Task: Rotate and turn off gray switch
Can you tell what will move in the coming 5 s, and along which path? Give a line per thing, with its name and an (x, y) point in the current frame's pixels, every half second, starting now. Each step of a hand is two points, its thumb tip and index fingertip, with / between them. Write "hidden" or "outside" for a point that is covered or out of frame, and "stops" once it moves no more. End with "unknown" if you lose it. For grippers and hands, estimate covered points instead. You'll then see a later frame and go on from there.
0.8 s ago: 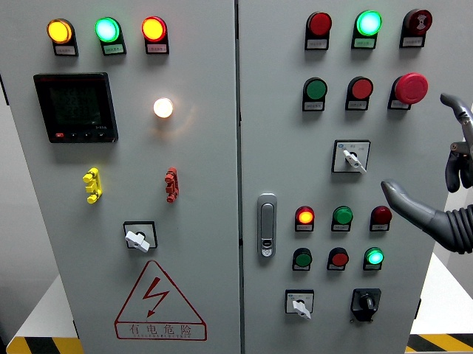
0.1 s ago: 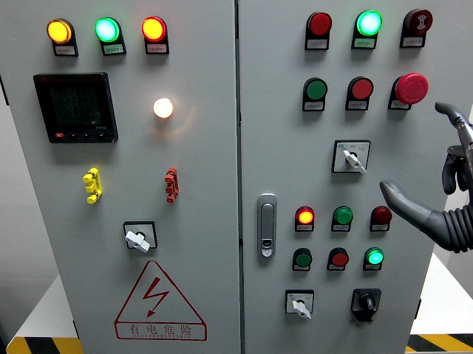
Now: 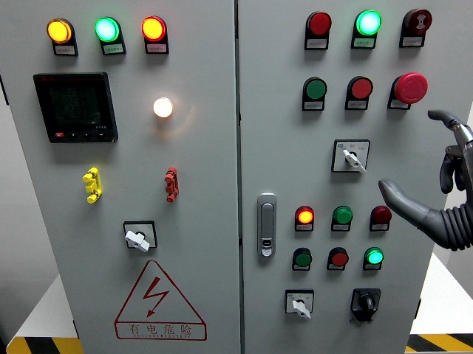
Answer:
gray five-fingered robot hand: (381, 182)/(430, 114) (372, 178)/(406, 150) (362, 176)/(395, 162) (351, 178)/(383, 163) (345, 178)/(376, 165) (339, 179)/(370, 166) (333, 179)/(364, 166) (328, 178)/(360, 166) (327, 176)/(357, 165) (335, 169)/(357, 165) (344, 159)/(357, 165)

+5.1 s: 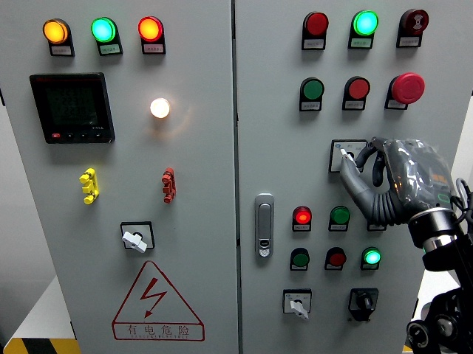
gray five-fingered robot hand: (345, 157)/(357, 165) (345, 156)/(356, 164) (345, 156)/(356, 164) (346, 155)/(356, 164) (346, 155)/(357, 167) (348, 157)/(359, 176) (351, 156)/(360, 177) (342, 161)/(359, 177) (332, 171)/(360, 168) (335, 180)/(368, 162) (355, 189)/(388, 160)

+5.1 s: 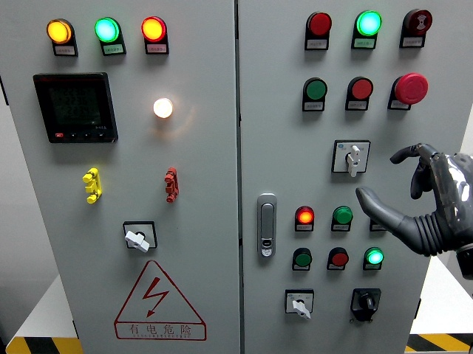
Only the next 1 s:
gray five-fingered robot hand: (359, 190)/(392, 160) (369, 199)/(412, 131) (375, 209)/(429, 120)

